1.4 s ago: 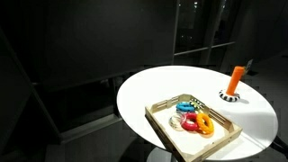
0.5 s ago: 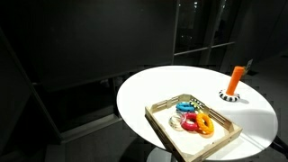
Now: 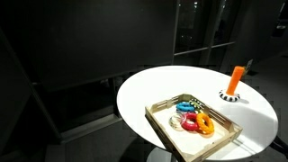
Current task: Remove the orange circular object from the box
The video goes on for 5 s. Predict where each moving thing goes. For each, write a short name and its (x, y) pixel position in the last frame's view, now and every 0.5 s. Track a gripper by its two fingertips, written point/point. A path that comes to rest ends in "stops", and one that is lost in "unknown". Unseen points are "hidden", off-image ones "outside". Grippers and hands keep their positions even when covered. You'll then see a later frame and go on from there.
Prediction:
gripper: (278, 35)/(277, 38) (253, 38)/(249, 42) (251, 40)/(247, 43) (239, 55)/(235, 60) (226, 76)/(223, 84) (220, 88)/(221, 98) (218, 90)/(220, 101) (208, 91)/(208, 103) (207, 99)/(208, 111) (209, 103)/(210, 116) (207, 107)/(209, 120)

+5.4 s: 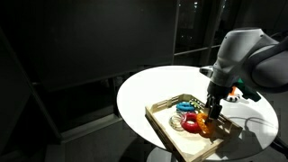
orange textured ring: (205, 123) (205, 123) (205, 123) (204, 122) (203, 118) (204, 108) (214, 99) (226, 101) (235, 107) (237, 114) (236, 115)
clear ring: (178, 121) (178, 121) (178, 121) (177, 120) (176, 120) (174, 119) (173, 119) stops
gripper: (208, 108)/(209, 122) (208, 112)/(209, 123) (208, 115)/(209, 124) (207, 117)/(207, 120) (206, 114)/(206, 116) (205, 104)/(205, 105) (218, 96)/(217, 97) (233, 97)/(233, 97) (241, 103)/(240, 104) (243, 111)/(243, 113) (243, 107)/(241, 114)

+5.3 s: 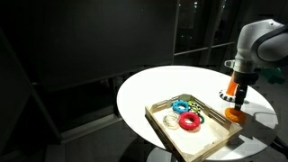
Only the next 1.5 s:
gripper: (240, 101)/(238, 110) (239, 95)/(235, 103) (246, 86)/(238, 94) (254, 79)/(245, 88)

